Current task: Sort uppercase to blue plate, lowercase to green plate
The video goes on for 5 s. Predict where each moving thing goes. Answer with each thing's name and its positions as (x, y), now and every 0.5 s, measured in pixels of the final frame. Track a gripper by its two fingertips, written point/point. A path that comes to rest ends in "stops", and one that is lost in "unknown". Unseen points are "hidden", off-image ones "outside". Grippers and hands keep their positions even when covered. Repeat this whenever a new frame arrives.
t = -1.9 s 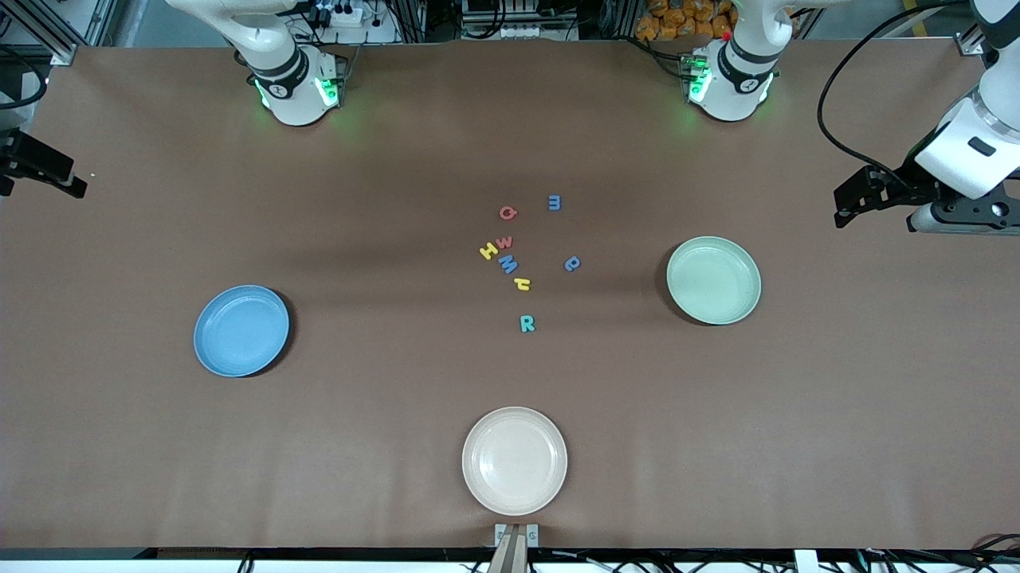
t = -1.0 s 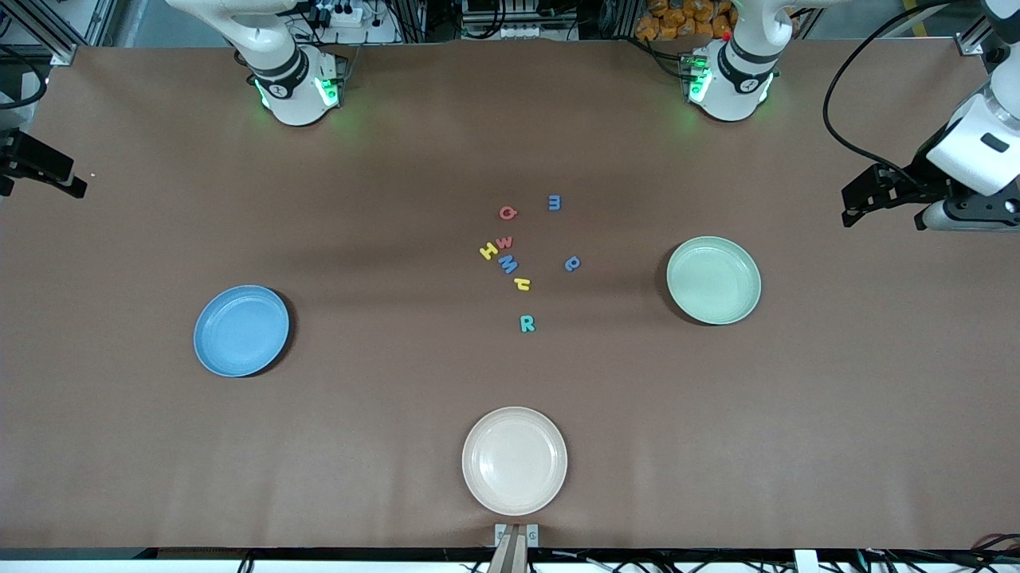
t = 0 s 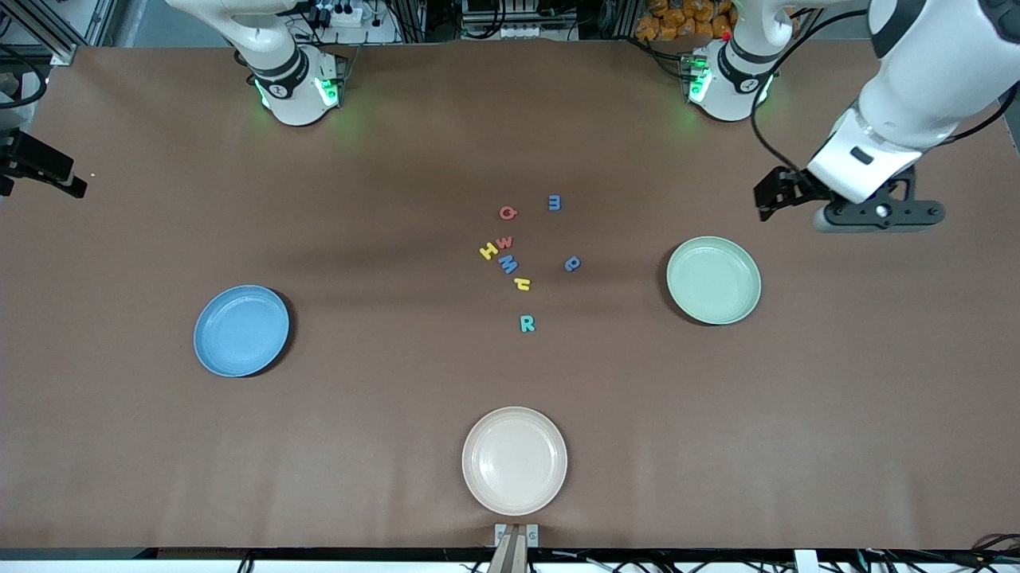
robot's left gripper: (762, 218)/(824, 218) (692, 251)/(747, 248) (661, 272)/(712, 268) (651, 276)/(702, 271) (651, 276)/(702, 271) (651, 276)/(702, 271) (652, 276)/(703, 272) (680, 268)/(734, 266) (671, 268)/(724, 265) (638, 290)/(685, 280) (591, 274)/(634, 263)

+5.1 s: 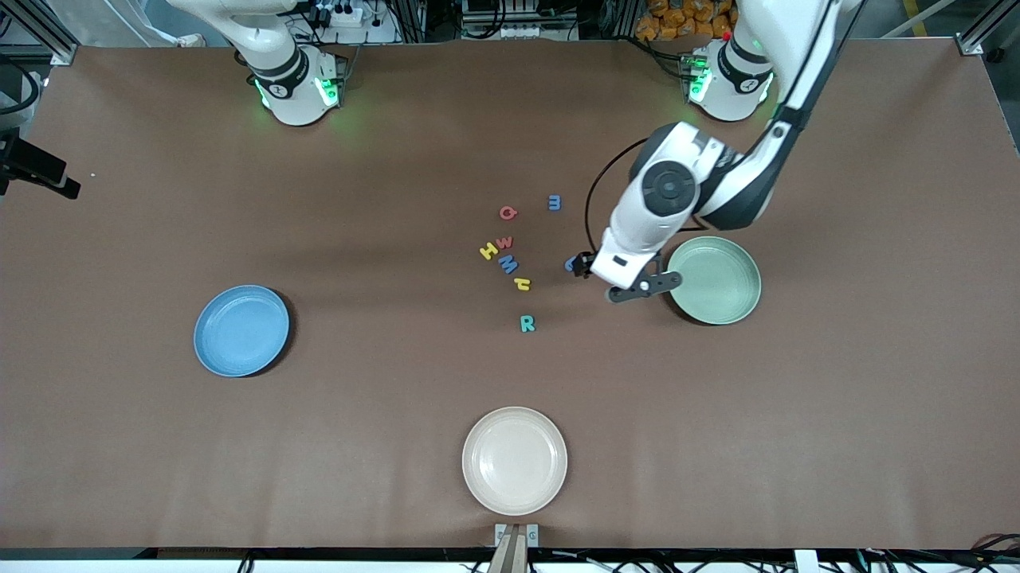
robot's left gripper: (587, 275)/(630, 264) (570, 283)/(610, 272) (554, 271)/(592, 260) (552, 268)/(590, 258) (555, 268)/(588, 259) (559, 268)/(585, 260) stops
robot's right gripper: (11, 190)/(77, 193) (15, 191)/(81, 194) (24, 199)/(87, 203) (62, 231)/(120, 234) (98, 249)/(154, 250) (115, 255)/(169, 257) (120, 256)/(174, 257) (124, 256)/(178, 256) (129, 260)/(185, 259) (153, 268)/(207, 265) (157, 269)/(212, 265)

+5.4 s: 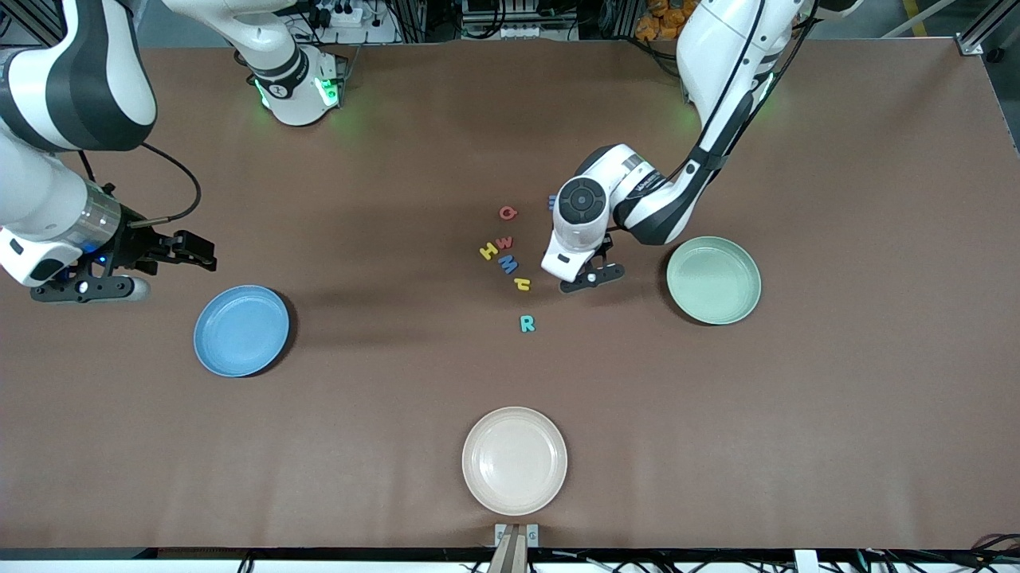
robot's left gripper: (569, 263)/(584, 259) (591, 264)/(607, 260) (629, 270)/(646, 267) (686, 272)/(703, 270) (723, 270)/(739, 270) (711, 266)/(727, 266) (708, 263)/(726, 263) (704, 265)/(732, 265) (715, 270)/(745, 269) (712, 277)/(742, 274) (708, 286)/(737, 280)
robot's right gripper: (159, 269)/(213, 265) (187, 269)/(241, 263) (255, 266)/(308, 255) (341, 264)/(390, 253) (400, 267)/(445, 254) (453, 263)/(495, 251) (479, 272)/(519, 259) (493, 263)/(530, 249) (493, 265)/(529, 252) (494, 266)/(530, 253) (507, 262)/(526, 254)

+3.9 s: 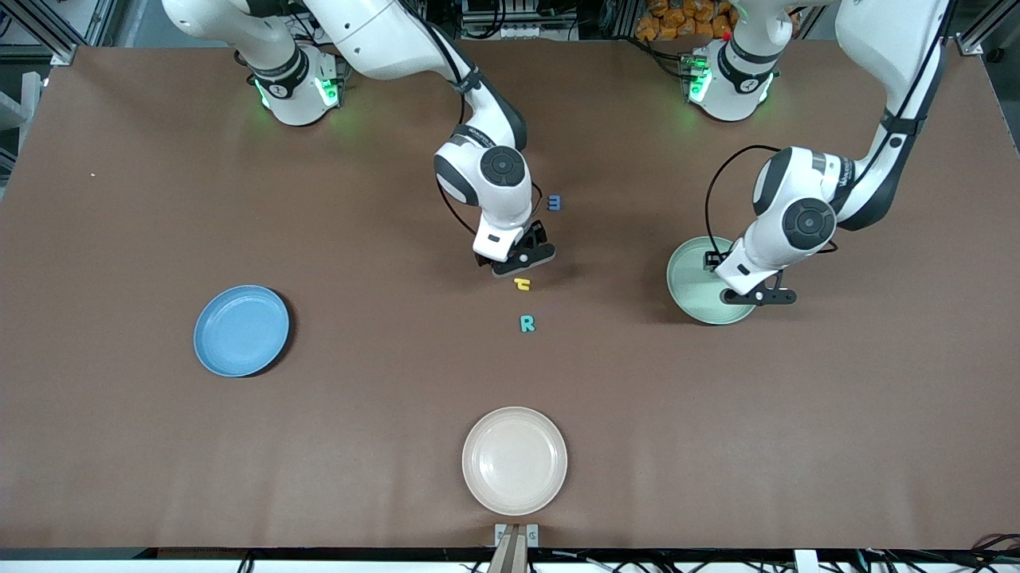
blue uppercase M: hidden hidden hidden hidden hidden hidden hidden (271, 350) (222, 353) hidden (235, 333)
robot's left gripper: (713, 269)/(742, 269) (714, 275)/(744, 273) (708, 285)/(738, 279) (705, 289)/(733, 283) (702, 290)/(731, 283) (689, 290)/(718, 282) (625, 278)/(653, 269) (575, 263)/(602, 254) (554, 238)/(580, 228) (554, 218)/(579, 210) (547, 209)/(572, 200)
robot's right gripper: (493, 265)/(530, 251) (493, 266)/(530, 253) (502, 263)/(528, 254) (510, 261)/(523, 255) (494, 272)/(508, 267) (447, 287)/(463, 284) (354, 325)/(372, 327) (262, 344)/(279, 347) (205, 333)/(221, 337) (210, 323)/(226, 327) (207, 317)/(237, 325)

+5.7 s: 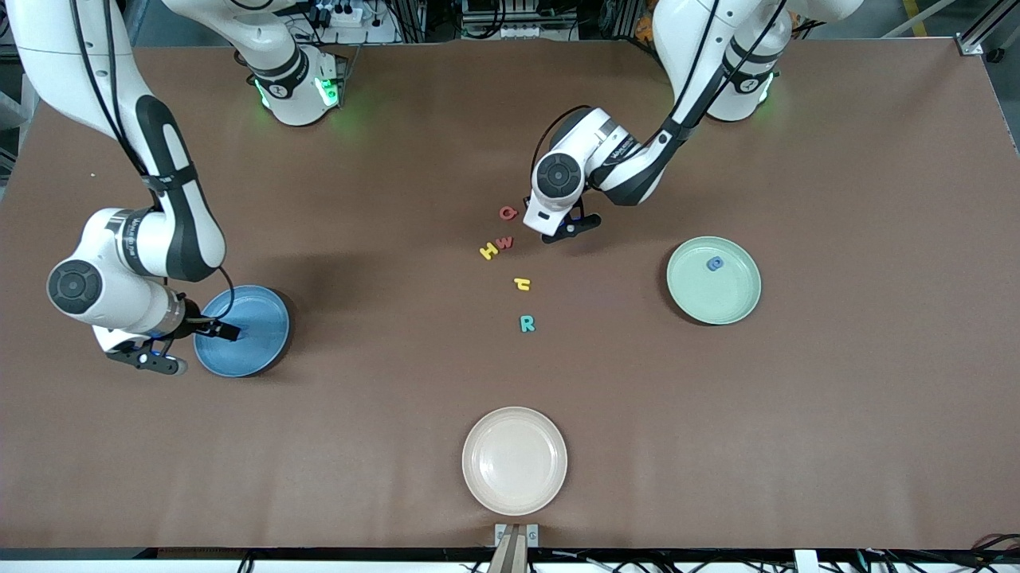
robot's left gripper: (544, 203)/(567, 194) (543, 204)/(566, 196) (546, 203)/(566, 196) (546, 204)/(563, 199) (546, 205)/(561, 200) (545, 205)/(559, 201) (547, 205)/(557, 202) (548, 204)/(558, 201) (554, 197)/(565, 193) (560, 190)/(571, 187) (570, 186)/(581, 184)
robot's right gripper: (191, 323)/(232, 335) (172, 334)/(214, 346) (149, 317)/(194, 330) (131, 313)/(180, 326) (109, 314)/(161, 327) (91, 310)/(146, 321) (83, 306)/(140, 317) (83, 306)/(140, 317) (85, 306)/(141, 317) (102, 308)/(160, 316) (144, 310)/(202, 315)

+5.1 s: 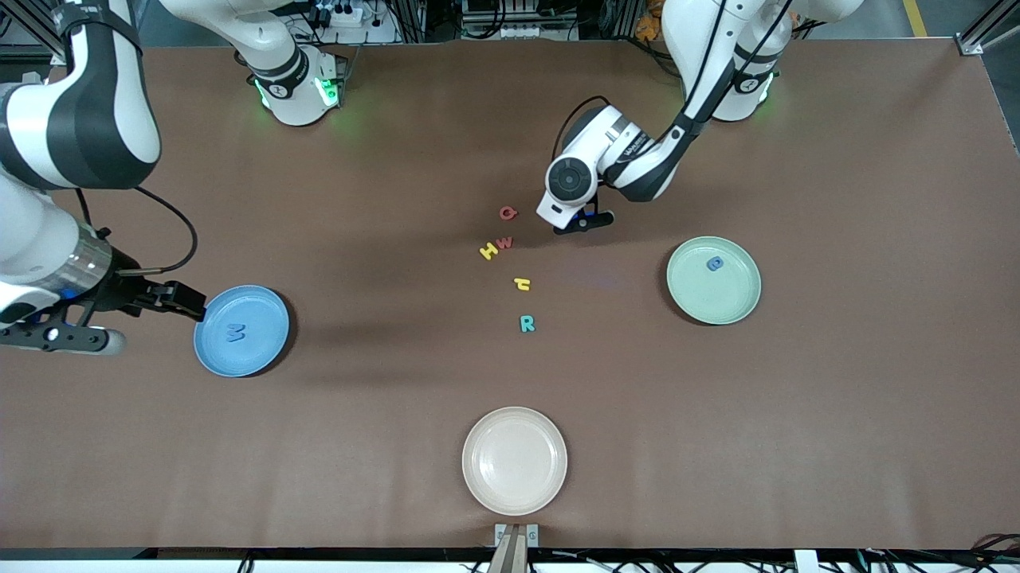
robot's left gripper: (572, 187)/(582, 184) (595, 194)/(606, 192) (621, 197)/(632, 195) (643, 193)/(654, 192) (674, 206)/(685, 206) (700, 219)/(712, 220) (702, 252)/(715, 253) (695, 263)/(708, 264) (685, 262)/(708, 263) (686, 263)/(710, 264) (682, 256)/(707, 255)
robot's right gripper: (142, 311)/(200, 315) (76, 309)/(141, 312) (68, 295)/(133, 294) (171, 301)/(229, 296) (273, 306)/(325, 298) (394, 282)/(439, 273) (431, 279)/(472, 269) (448, 266)/(487, 258) (458, 255)/(496, 248) (450, 264)/(489, 257) (447, 272)/(487, 268)

